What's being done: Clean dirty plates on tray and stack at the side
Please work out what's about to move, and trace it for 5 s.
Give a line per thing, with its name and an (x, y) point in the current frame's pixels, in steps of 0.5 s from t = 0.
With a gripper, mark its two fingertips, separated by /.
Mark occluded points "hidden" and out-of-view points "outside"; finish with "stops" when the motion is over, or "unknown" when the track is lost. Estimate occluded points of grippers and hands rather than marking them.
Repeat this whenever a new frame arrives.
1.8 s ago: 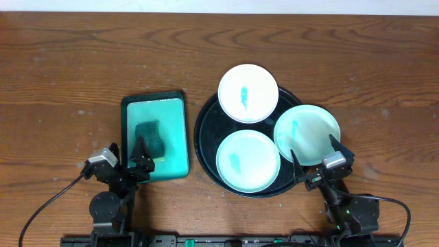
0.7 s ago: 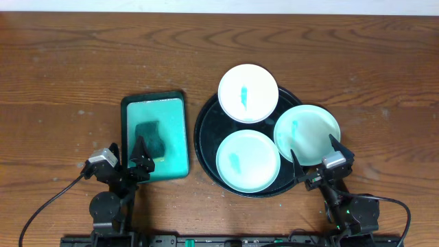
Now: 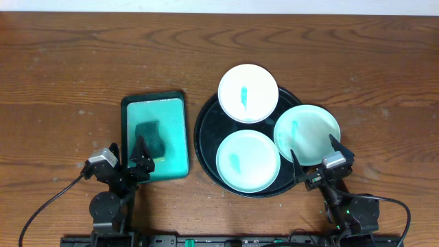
green sponge: (150, 141) (150, 141) (150, 141) (150, 141) (151, 141) (151, 141) (151, 141) (152, 142) (155, 149) (151, 137) (208, 142)
mint green plate: (307, 135) (307, 135) (307, 135) (307, 135) (307, 135) (307, 135) (307, 131) (307, 126) stops
robot's left gripper: (116, 143)/(140, 138) (116, 142)/(140, 137) (114, 139)/(139, 134) (112, 129)/(139, 120) (117, 136)/(150, 122) (117, 139)/(151, 125) (127, 145)/(155, 133) (137, 152)/(158, 145) (155, 149)/(156, 149) (147, 125)/(148, 124) (207, 132)/(208, 132)
robot's right gripper: (293, 150)/(329, 136) (293, 150)/(329, 136) (294, 147)/(331, 133) (302, 127)/(341, 113) (273, 128)/(300, 119) (277, 165)/(289, 165) (279, 157)/(279, 157) (278, 151)/(278, 151) stops

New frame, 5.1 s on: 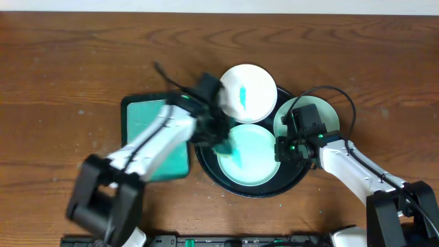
green sponge: (222, 144) (243, 160) (229, 156) (245, 152) (254, 161) (233, 159) (202, 135) (161, 144) (150, 144) stops
mint green plate: (248, 155) (248, 155) (247, 154) (249, 153) (249, 152) (249, 152) (249, 152) (242, 138) (191, 107) (171, 97) (162, 93)
robot's left gripper: (224, 140)/(226, 140) (248, 160)/(249, 160) (225, 153)/(227, 152) (247, 146)/(249, 145) (262, 158)/(263, 158) (232, 157)/(233, 157) (212, 130)/(213, 130) (147, 136)/(157, 133) (123, 131)/(142, 119) (96, 138)/(120, 122) (95, 138)/(119, 122)
robot's right gripper: (279, 151)/(279, 151) (279, 151)/(279, 151) (279, 151)/(279, 151) (278, 150)/(278, 150) (279, 150)/(279, 150) (279, 150)/(279, 150) (278, 148)/(278, 148) (275, 135)/(275, 135) (227, 87)/(227, 87) (178, 86)/(178, 86) (171, 83)/(171, 83)

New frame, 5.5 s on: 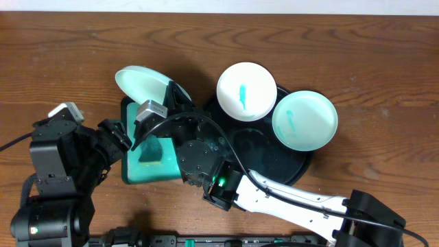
green sponge: (149, 143) (149, 143) (149, 143) (149, 143) (149, 143) (149, 143) (149, 143) (149, 143) (149, 142) (147, 134) (205, 143)
mint green plate: (152, 89) (152, 89) (177, 93) (262, 73) (362, 114) (367, 114) (364, 111) stops
mint green plate: (305, 121) (305, 121) (305, 121) (305, 121) (305, 121) (305, 121) (302, 122) (256, 146) (246, 150) stops
robot's left gripper: (95, 138)/(119, 122) (95, 138)/(119, 122) (95, 138)/(119, 122) (95, 138)/(120, 122) (95, 138)/(120, 122) (95, 138)/(120, 122) (95, 138)/(120, 122) (112, 147)/(137, 135) (137, 149)/(153, 142) (145, 130)/(147, 129) (212, 124)/(214, 124)
robot's right gripper: (171, 83)/(171, 83) (171, 83)/(171, 83) (192, 83)/(192, 83) (293, 64)/(293, 64) (421, 133)/(421, 133) (375, 114)/(389, 131) (333, 123)/(333, 123) (276, 150)/(276, 150) stops

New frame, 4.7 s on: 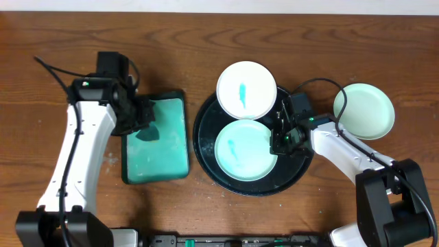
green sponge: (147, 130) (244, 152) (227, 154) (236, 155) (240, 154) (194, 139) (150, 135) (142, 146) stops
mint green plate: (246, 150) (246, 150) (246, 150) (245, 149) (245, 148) (244, 147) (242, 144) (206, 125) (146, 103) (134, 99) (139, 93)
robot's left gripper: (145, 123)/(146, 122) (244, 145)/(246, 145) (224, 150)/(226, 150) (244, 144)/(246, 143) (239, 161)/(241, 161) (197, 126)/(199, 126) (141, 140)/(149, 137) (121, 121)/(144, 111) (89, 143)/(120, 131) (89, 148)/(121, 136) (89, 148)/(121, 136)
robot's right gripper: (276, 148)/(276, 148) (276, 148)/(276, 148) (276, 148)/(276, 148) (276, 148)/(276, 148) (276, 148)/(276, 148) (275, 148)/(275, 148) (276, 144)/(276, 144) (243, 91)/(243, 91) (170, 89)/(170, 89) (155, 87)/(155, 87) (157, 84)/(157, 84)

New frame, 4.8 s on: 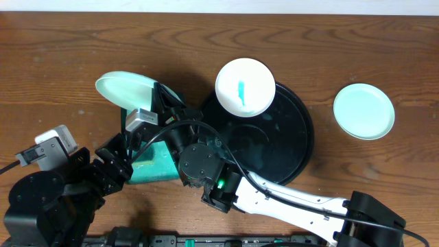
mint green plate: (139, 93) (139, 93) (139, 93) (152, 95) (219, 67) (337, 98) (364, 110) stops
white plate: (245, 87) (245, 87) (245, 87) (245, 87) (245, 87) (245, 87) (245, 87) (245, 87) (246, 102) (257, 135) (256, 137)
robot's right gripper: (157, 84)/(157, 84) (158, 84)/(158, 84) (158, 84)/(158, 84) (168, 88)/(168, 88) (250, 56)/(250, 56) (397, 108)/(397, 108) (373, 102)/(383, 117) (279, 77)/(295, 77) (271, 92)/(271, 92) (288, 137)/(288, 137) (282, 130)/(291, 131)

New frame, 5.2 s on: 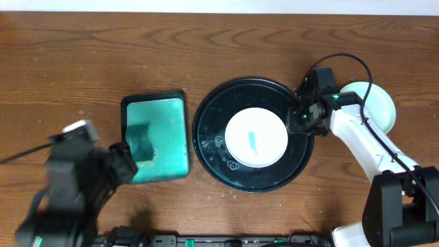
green sponge: (141, 144) (144, 148) (148, 150) (154, 144) (154, 151) (155, 144) (168, 125) (224, 124) (244, 140) (252, 144) (257, 147)
robot's left gripper: (103, 154)/(127, 144) (128, 145)/(146, 136) (147, 149)/(148, 149) (153, 131)/(155, 131) (145, 140)/(158, 137) (155, 143)/(157, 143) (158, 109)/(160, 109) (238, 117)/(239, 117) (252, 137)/(253, 136) (232, 128)/(234, 128) (268, 138)/(269, 138)
robot's right gripper: (288, 125)/(297, 126) (284, 130)/(292, 130) (292, 126)/(301, 128) (283, 128)/(293, 129) (284, 135)/(284, 135) stops

